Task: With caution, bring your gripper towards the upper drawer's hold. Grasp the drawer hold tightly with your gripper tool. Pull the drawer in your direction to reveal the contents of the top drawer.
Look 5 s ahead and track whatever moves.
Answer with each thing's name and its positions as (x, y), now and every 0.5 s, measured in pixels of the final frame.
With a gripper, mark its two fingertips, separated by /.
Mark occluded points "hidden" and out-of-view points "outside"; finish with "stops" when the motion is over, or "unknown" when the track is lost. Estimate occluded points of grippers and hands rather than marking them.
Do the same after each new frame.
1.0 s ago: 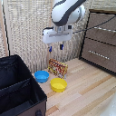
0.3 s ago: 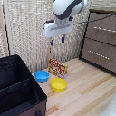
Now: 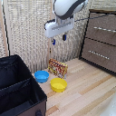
white robot gripper with blue fingertips: (54, 45)/(64, 40) (59, 47)/(68, 40) (62, 48)/(69, 39) (64, 44)/(71, 34) (66, 40)/(73, 29) (68, 36)/(74, 24) (79, 34)/(84, 21) (89, 35)/(93, 21) (98, 38)/(102, 24) (107, 39)/(110, 25) (111, 39)/(114, 26)

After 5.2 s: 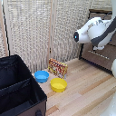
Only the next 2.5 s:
brown fabric drawer with metal handle: (106, 29) (106, 29) (105, 30) (103, 31) (99, 33) (96, 35)
white robot gripper with blue fingertips: (111, 40)/(114, 27) (110, 34)/(112, 28) (108, 32)/(108, 30) (103, 34)/(103, 32) (96, 36)/(97, 34) (92, 38)/(93, 36)

